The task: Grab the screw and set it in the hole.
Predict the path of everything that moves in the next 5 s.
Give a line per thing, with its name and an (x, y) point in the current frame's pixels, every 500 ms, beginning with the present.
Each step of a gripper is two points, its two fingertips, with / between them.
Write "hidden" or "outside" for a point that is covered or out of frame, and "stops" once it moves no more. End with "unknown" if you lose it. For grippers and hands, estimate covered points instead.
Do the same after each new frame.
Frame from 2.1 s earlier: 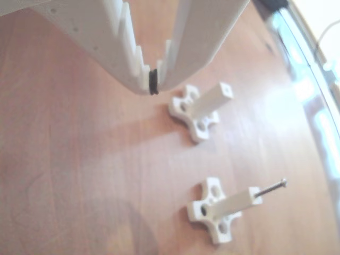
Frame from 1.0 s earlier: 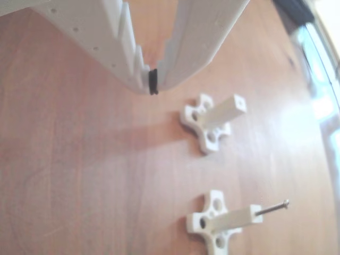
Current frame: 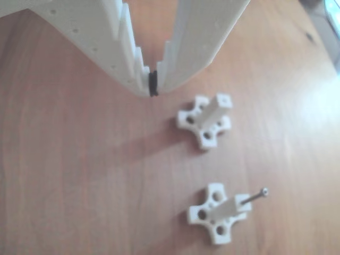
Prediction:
silver screw: (255, 197) (219, 173) (182, 149) (177, 140) (184, 125) (178, 113) (168, 103) (175, 101) (180, 101) (181, 97) (177, 93)
white gripper: (151, 91)/(156, 91) (152, 91)/(170, 91) (152, 91)/(185, 92) (152, 91)/(194, 92) (152, 90)/(199, 92) (152, 90)/(202, 92) (152, 90)/(205, 91) stops

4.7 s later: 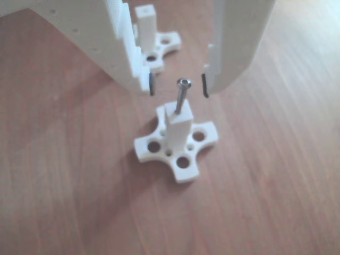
silver screw: (182, 95) (174, 91) (173, 91) (169, 88) (165, 84) (161, 81) (161, 79) (162, 82) (164, 85) (163, 88) (157, 88)
white gripper: (152, 90)/(206, 91) (152, 90)/(206, 91) (152, 90)/(206, 91) (152, 90)/(200, 91) (152, 90)/(194, 91) (152, 90)/(188, 91) (152, 90)/(188, 91) (152, 90)/(184, 91) (152, 90)/(180, 91) (152, 90)/(173, 91) (152, 91)/(162, 91)

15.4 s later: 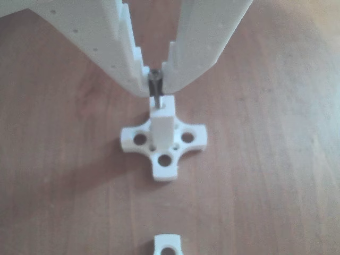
silver screw: (157, 88) (157, 88) (157, 89) (157, 89) (157, 87) (165, 84) (175, 81) (188, 80) (248, 74) (285, 58) (242, 69)
white gripper: (152, 91)/(161, 91) (152, 91)/(161, 91) (152, 91)/(161, 91) (152, 91)/(161, 91) (152, 91)/(162, 91) (152, 91)/(187, 91) (152, 91)/(229, 91) (152, 91)/(229, 91) (151, 90)/(156, 90) stops

